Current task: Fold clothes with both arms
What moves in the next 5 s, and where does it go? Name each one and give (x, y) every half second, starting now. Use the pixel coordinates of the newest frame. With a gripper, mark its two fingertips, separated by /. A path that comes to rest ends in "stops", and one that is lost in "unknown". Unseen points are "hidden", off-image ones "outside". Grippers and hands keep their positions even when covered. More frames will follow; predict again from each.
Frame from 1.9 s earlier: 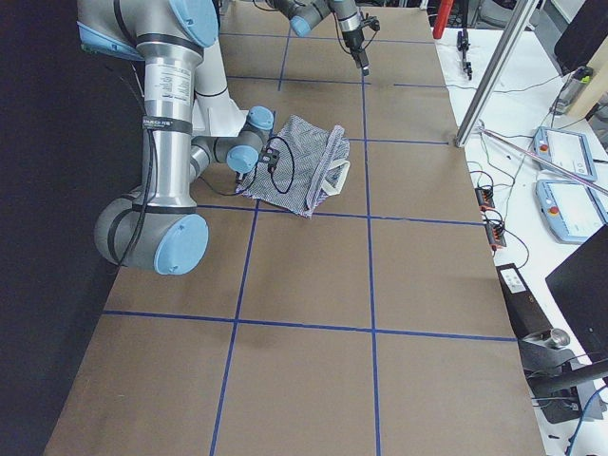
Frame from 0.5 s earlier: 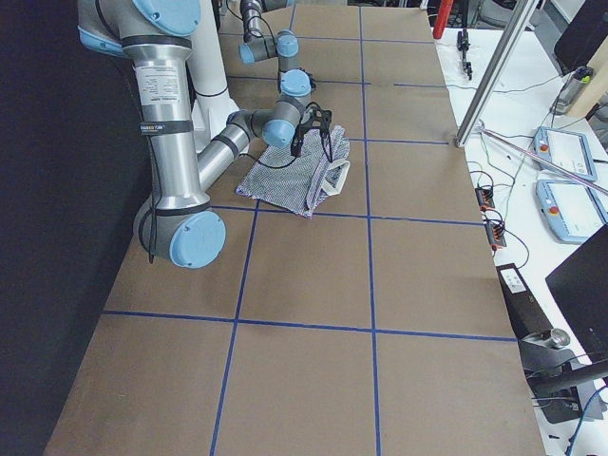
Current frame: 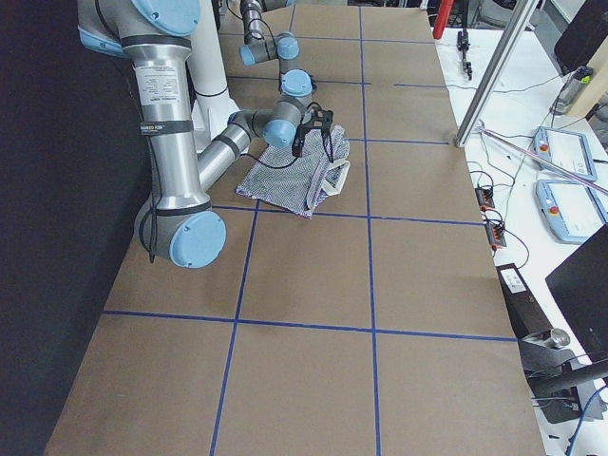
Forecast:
striped shirt: (298, 166) (300, 165) (303, 163) (315, 155) (329, 145) (341, 139) (345, 139) stops
robot's left gripper: (290, 118)/(296, 125) (293, 122)/(293, 122) (307, 115)/(308, 115) (333, 106)/(333, 106) (363, 101)/(363, 101) (388, 108)/(389, 109) (400, 110)/(400, 111) (407, 99)/(412, 104) (397, 91)/(404, 99) (380, 77)/(384, 86) (377, 75)/(381, 84)
robot's right gripper: (305, 134)/(300, 156) (306, 134)/(300, 155) (310, 135)/(304, 156) (314, 135)/(308, 157) (315, 135)/(308, 157) (316, 136)/(309, 158) (318, 140)/(311, 161) (320, 143)/(314, 164) (320, 142)/(315, 162) (316, 133)/(313, 148) (307, 137)/(308, 149)

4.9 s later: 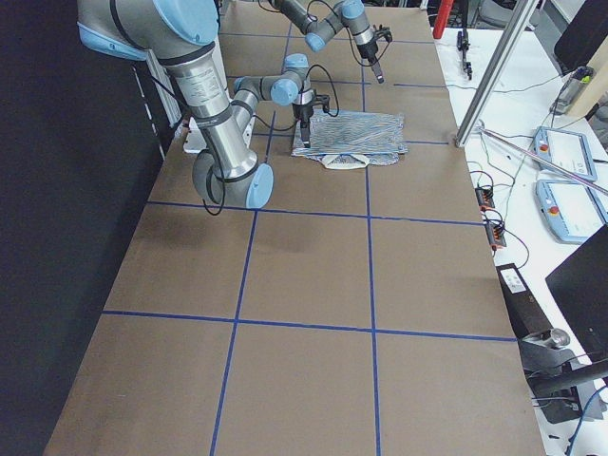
robot's right gripper: (308, 136)/(308, 148) (304, 144)/(308, 155) (303, 148)/(307, 158) (305, 152)/(310, 162) (311, 159)/(316, 169) (316, 162)/(322, 173) (325, 146)/(331, 156) (325, 146)/(331, 157) (323, 149)/(329, 159) (323, 151)/(329, 161) (327, 154)/(334, 164)

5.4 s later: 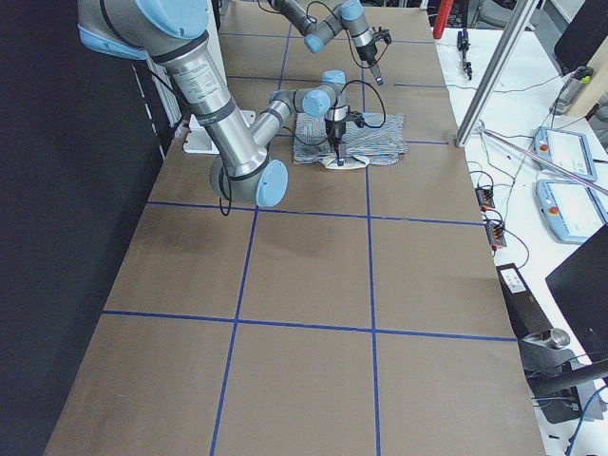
robot's left gripper: (377, 78)/(380, 86) (377, 78)/(381, 86) (376, 78)/(380, 86) (376, 78)/(380, 86) (377, 77)/(380, 86) (376, 77)/(380, 86) (377, 77)/(380, 86) (376, 78)/(379, 86) (366, 81)/(371, 89) (348, 89)/(355, 96) (313, 104)/(322, 112)
robot's right gripper: (333, 156)/(340, 167) (344, 163)/(352, 173) (357, 140)/(365, 150) (362, 137)/(369, 147) (357, 146)/(364, 156) (359, 153)/(367, 162) (380, 170)/(390, 178) (393, 151)/(404, 161) (382, 134)/(390, 149) (364, 139)/(368, 156) (355, 130)/(356, 148)

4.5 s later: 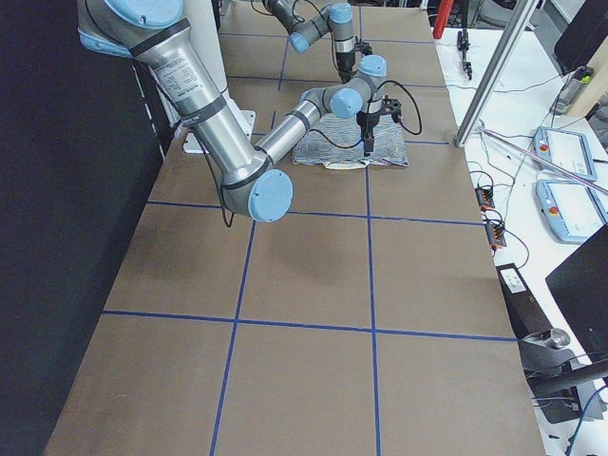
robot's left gripper: (346, 90)/(353, 97) (310, 104)/(320, 113) (298, 102)/(307, 111) (298, 104)/(307, 113) (297, 105)/(306, 115) (297, 105)/(307, 115) (299, 108)/(306, 115) (301, 112)/(304, 114) stops
robot's right gripper: (363, 138)/(367, 156) (355, 129)/(356, 147) (351, 128)/(352, 146) (351, 128)/(352, 146) (351, 128)/(352, 146) (351, 127)/(352, 146) (352, 127)/(353, 146) (352, 128)/(353, 146) (352, 128)/(353, 147) (348, 126)/(346, 144) (330, 121)/(319, 136)

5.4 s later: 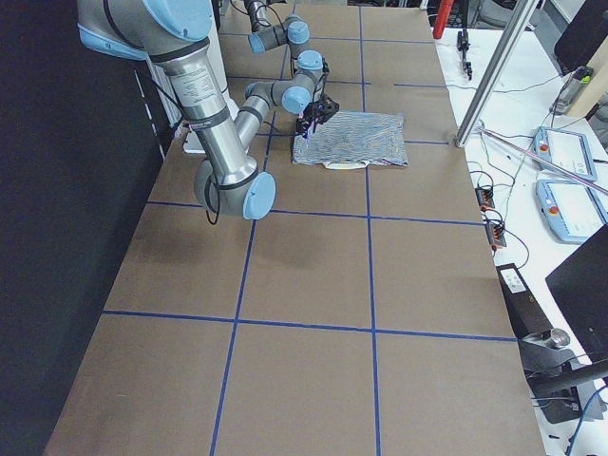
striped shirt: (350, 139) (350, 139) (350, 138) (350, 138) (350, 138) (349, 138) (349, 138) (348, 138) (345, 137) (337, 135) (332, 133)
robot's left gripper: (306, 108)/(307, 108) (306, 104)/(307, 104) (306, 104)/(306, 104) (306, 104)/(306, 105) (306, 104)/(306, 104) (306, 104)/(306, 105) (306, 105)/(307, 105) (306, 105)/(307, 105) (302, 106)/(302, 106) (281, 107)/(281, 108) (277, 101)/(277, 101)
robot's right gripper: (320, 125)/(306, 137) (312, 132)/(297, 143) (308, 139)/(292, 149) (306, 143)/(291, 154) (305, 145)/(290, 155) (303, 147)/(292, 155) (302, 146)/(293, 153) (300, 148)/(298, 149) (299, 145)/(298, 145) (291, 135)/(290, 135) (284, 134)/(282, 135)

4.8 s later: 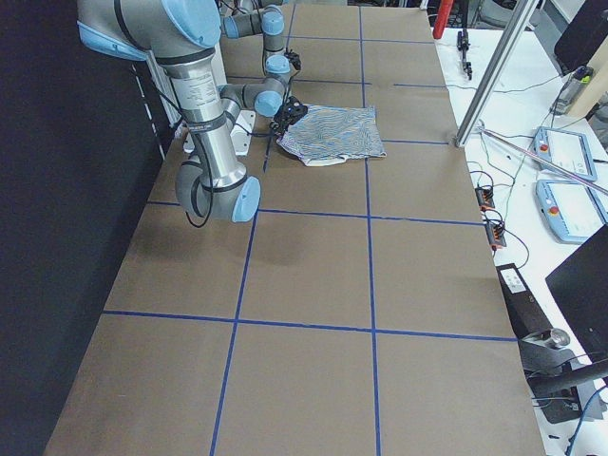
striped shirt: (331, 133) (335, 133) (340, 133) (346, 133) (352, 133) (359, 133) stops
robot's left gripper: (277, 102)/(277, 102) (285, 99)/(285, 99) (301, 97)/(301, 97) (312, 100)/(312, 100) (346, 95)/(347, 96) (369, 91)/(375, 96) (373, 80)/(382, 88) (358, 88)/(370, 93) (338, 107)/(349, 112) (346, 116)/(357, 121) (377, 109)/(387, 113)
robot's right gripper: (285, 135)/(284, 136) (288, 130)/(287, 131) (310, 128)/(309, 130) (326, 129)/(325, 130) (364, 128)/(364, 129) (397, 129)/(392, 140) (404, 125)/(396, 142) (419, 130)/(414, 149) (426, 144)/(423, 164) stops

